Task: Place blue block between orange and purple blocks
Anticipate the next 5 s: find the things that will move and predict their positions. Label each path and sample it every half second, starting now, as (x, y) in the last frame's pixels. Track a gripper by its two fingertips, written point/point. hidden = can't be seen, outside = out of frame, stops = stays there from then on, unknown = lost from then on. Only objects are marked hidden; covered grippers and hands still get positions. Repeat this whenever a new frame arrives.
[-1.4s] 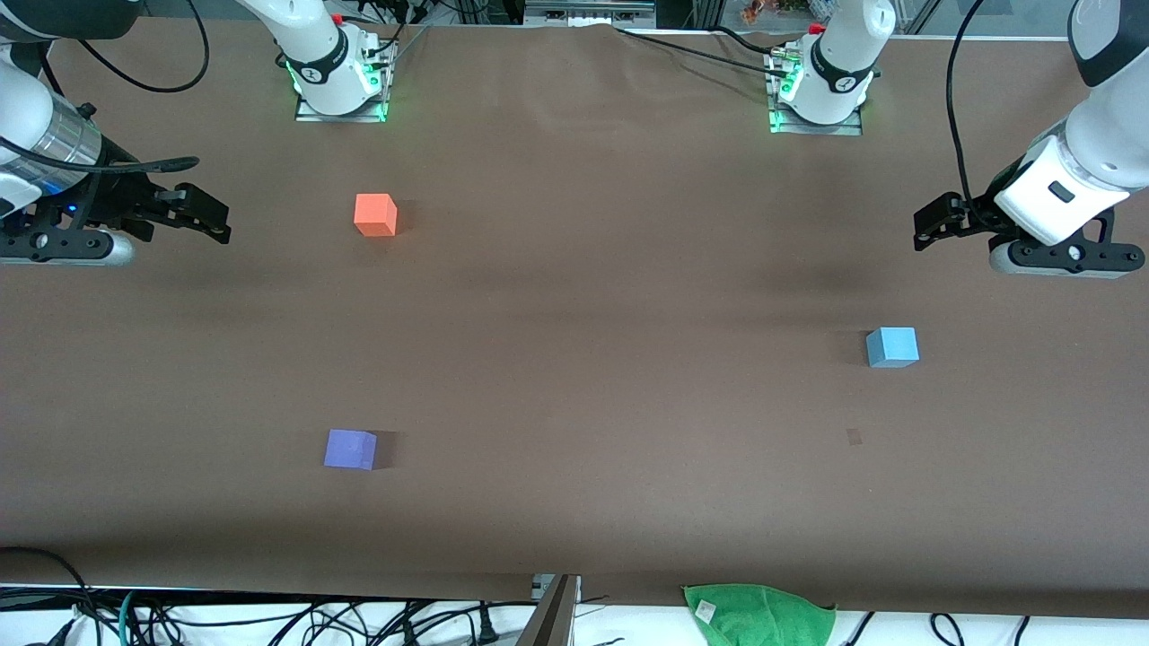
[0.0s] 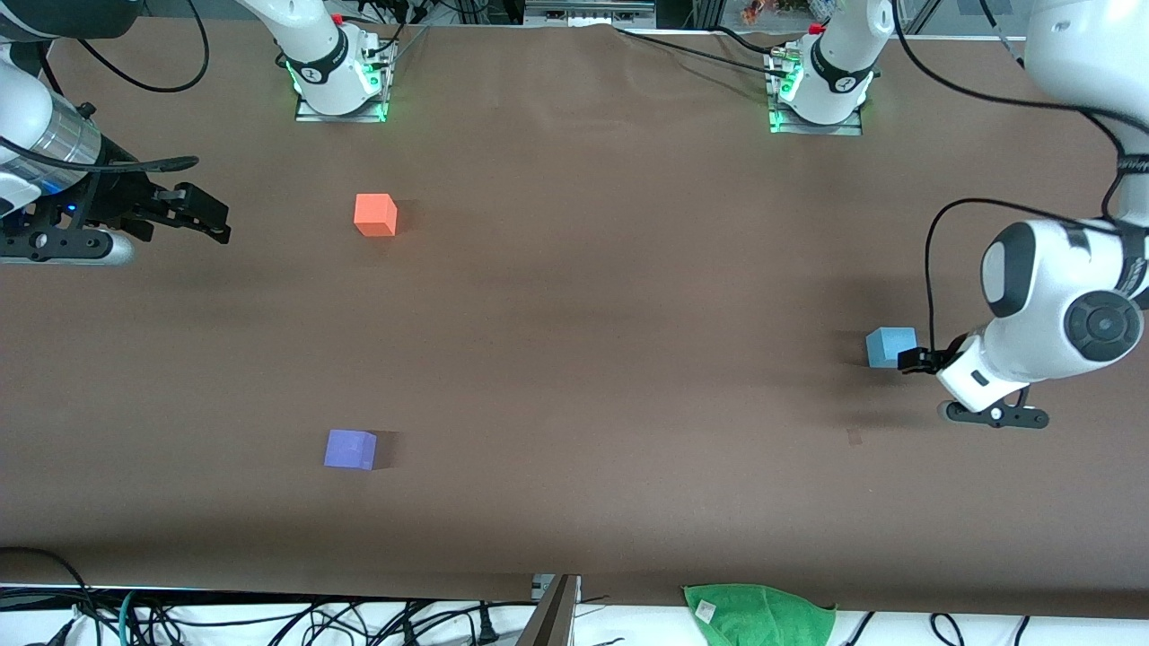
light blue block: (892, 346) (892, 346) (892, 346) (892, 346) (891, 345) (857, 337) (824, 330) hidden hidden hidden hidden
robot's left gripper: (905, 367)/(961, 372) (890, 353)/(940, 356) (876, 349)/(925, 352) (876, 344)/(922, 346) (879, 343)/(908, 344) (863, 339)/(894, 342) (729, 299)/(763, 302) (612, 283)/(642, 284) (585, 280)/(614, 281) (579, 285)/(622, 286) (593, 263)/(644, 265)
robot's right gripper: (154, 235)/(225, 237) (154, 235)/(225, 237) (154, 235)/(225, 237) (154, 235)/(225, 237) (154, 235)/(225, 237) (154, 235)/(225, 237) (154, 235)/(225, 237) (154, 235)/(224, 237) (154, 238)/(225, 240) (160, 244)/(230, 245) (204, 272)/(270, 271)

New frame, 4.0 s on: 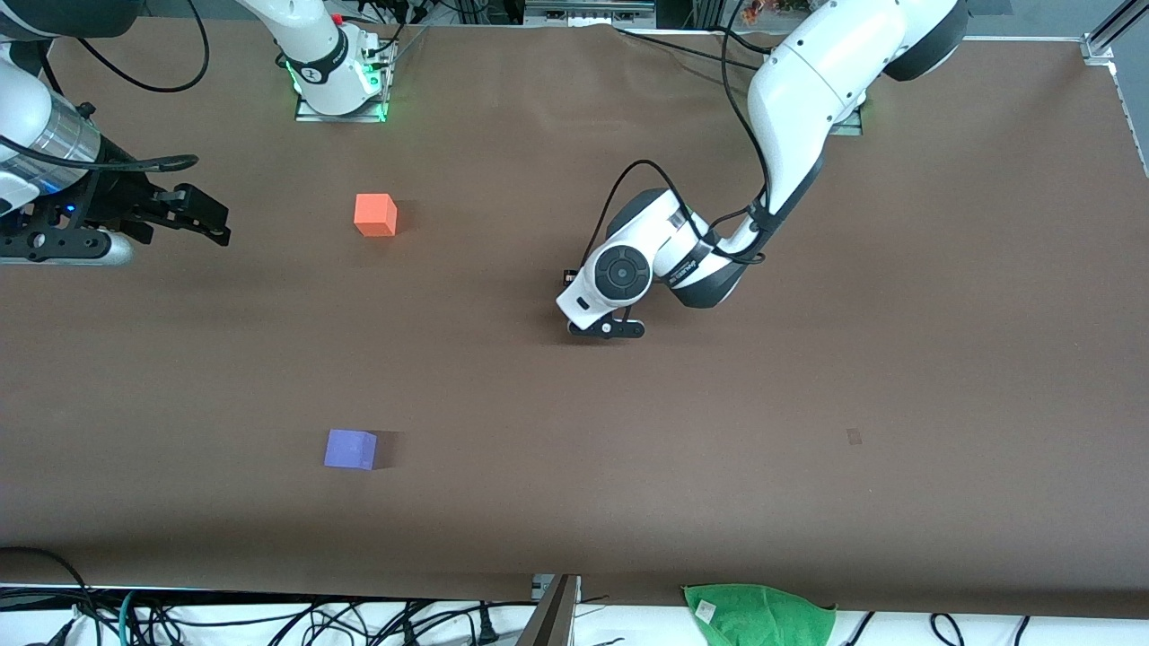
light blue block: hidden hidden hidden hidden (600, 287) (600, 287) (600, 287) hidden hidden hidden (436, 328)
robot's left gripper: (585, 280)/(614, 281) (579, 285)/(622, 286) (590, 264)/(641, 266) (727, 244)/(791, 244) (870, 237)/(941, 235) (933, 228)/(1000, 230) (917, 213)/(985, 217) stops
robot's right gripper: (154, 238)/(225, 240) (160, 244)/(230, 245) (203, 271)/(268, 270) (245, 292)/(306, 290) (399, 297)/(455, 294) (527, 290)/(578, 295) (569, 294)/(616, 298) (580, 297)/(625, 301) (586, 306)/(615, 309) (516, 340)/(547, 341) (419, 348)/(450, 348)

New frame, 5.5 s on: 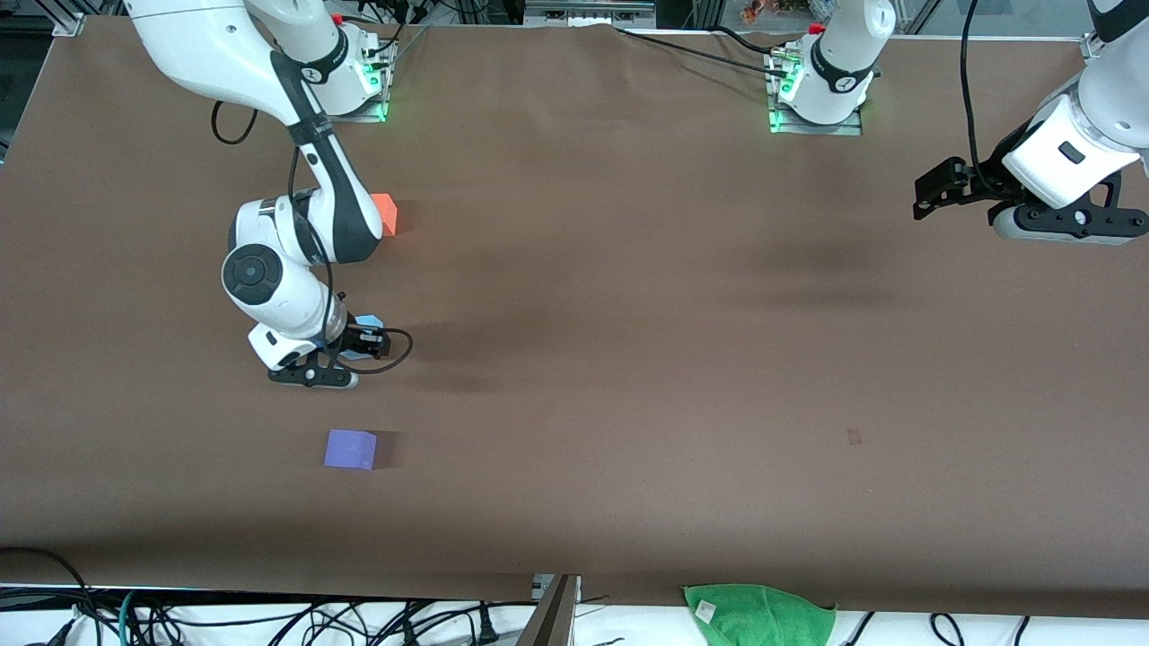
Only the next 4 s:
robot's right gripper: (347, 351)/(377, 353) (353, 339)/(381, 344) (354, 336)/(381, 341) (341, 338)/(385, 345) (326, 323)/(375, 329) (255, 237)/(314, 238) (186, 210)/(253, 204) (181, 220)/(250, 213) unknown

